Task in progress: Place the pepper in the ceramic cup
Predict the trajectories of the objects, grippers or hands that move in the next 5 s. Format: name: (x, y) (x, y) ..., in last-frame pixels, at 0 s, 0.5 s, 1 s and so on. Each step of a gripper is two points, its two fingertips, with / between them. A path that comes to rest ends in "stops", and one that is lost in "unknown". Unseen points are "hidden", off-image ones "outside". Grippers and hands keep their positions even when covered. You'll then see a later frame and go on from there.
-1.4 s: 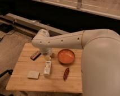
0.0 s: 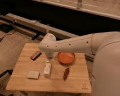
robot's right gripper: (52, 66)/(51, 56) (56, 73)/(56, 62) (59, 79)/(61, 68) (63, 81)/(65, 70) (63, 82)/(66, 72) (64, 81)/(67, 71) (66, 81)/(67, 70) (67, 79)/(67, 69) (67, 77)/(66, 68) (66, 77)/(64, 67) (67, 77)/(64, 67)

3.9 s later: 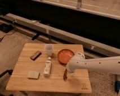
dark red pepper: (66, 74) (66, 74) (67, 74) (67, 74) (67, 74) (67, 73) (67, 70) (64, 63) (63, 56) (62, 51) (60, 47)
robot's right gripper: (67, 78)/(66, 68) (66, 77)/(64, 67) (67, 77)/(64, 67) (67, 77)/(64, 68) (67, 78)/(64, 69) (66, 78)/(65, 72) (66, 72)/(66, 72) (62, 64)/(62, 63) (61, 57)/(61, 56) (60, 52)/(60, 51) (58, 48)/(58, 48)

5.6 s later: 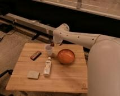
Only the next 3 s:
dark red pepper: (56, 44) (53, 44) (50, 44) (47, 44) (45, 45) (46, 47) (48, 48)
robot's right gripper: (54, 46)/(54, 45) (51, 45)/(51, 44) (49, 45)/(49, 44) (45, 45)/(45, 44) (43, 48)/(42, 43) (45, 54)/(42, 43) (46, 54)/(44, 43)

